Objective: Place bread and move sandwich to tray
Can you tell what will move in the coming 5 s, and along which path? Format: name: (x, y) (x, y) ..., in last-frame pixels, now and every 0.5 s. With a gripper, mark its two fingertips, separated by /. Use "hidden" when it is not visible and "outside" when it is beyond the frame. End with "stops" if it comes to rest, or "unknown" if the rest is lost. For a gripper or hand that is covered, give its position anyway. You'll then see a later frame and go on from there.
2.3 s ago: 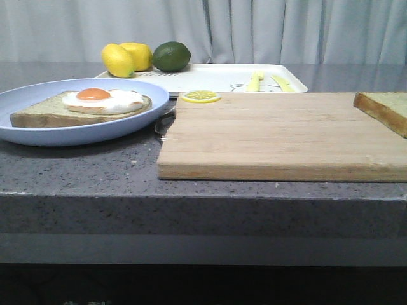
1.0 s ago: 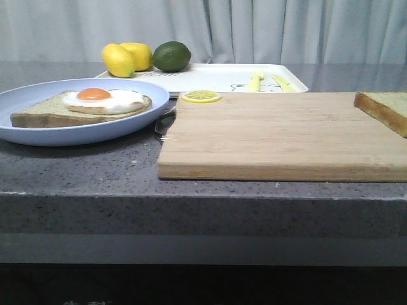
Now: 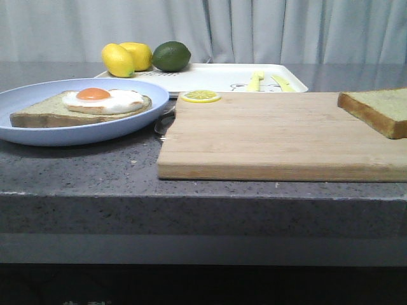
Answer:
plain bread slice: (383, 111) (236, 47) (105, 33) (70, 84) (71, 87) stops
robot's right gripper: outside outside outside/(181, 3) (135, 70)/(137, 77) (132, 62)/(144, 87) outside/(194, 28) outside outside outside outside outside

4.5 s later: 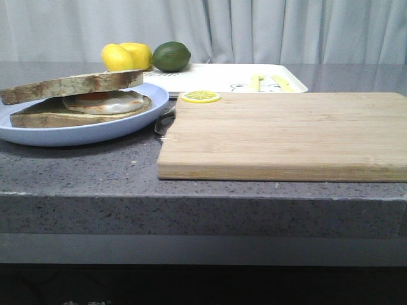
plain bread slice: (72, 86) (72, 86) (72, 86) (74, 73) (75, 50) (77, 28) (111, 33) (153, 45) (181, 52) (189, 54) (190, 55)
light blue plate: (78, 113) (78, 113) (78, 113) (78, 101) (80, 80) (81, 59) (114, 60) (155, 66) (183, 70) (188, 73) (189, 74)
bread slice with fried egg: (81, 110) (81, 110) (81, 110) (82, 98) (83, 77) (84, 56) (117, 57) (158, 64) (186, 68) (191, 70) (192, 71)
robot's left gripper: outside outside outside outside outside (0, 46)/(2, 45) (49, 26)/(50, 25) (123, 60)/(124, 59) (139, 76)/(140, 75) (140, 74)/(147, 69) (132, 72)/(152, 55)

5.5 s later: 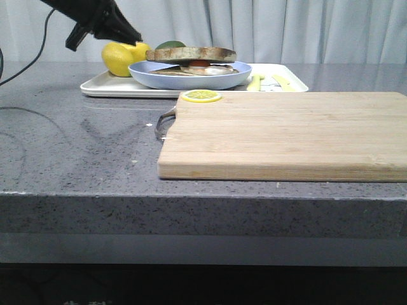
robot's left gripper: (142, 46)/(145, 44) outside outside outside outside outside outside outside outside outside outside

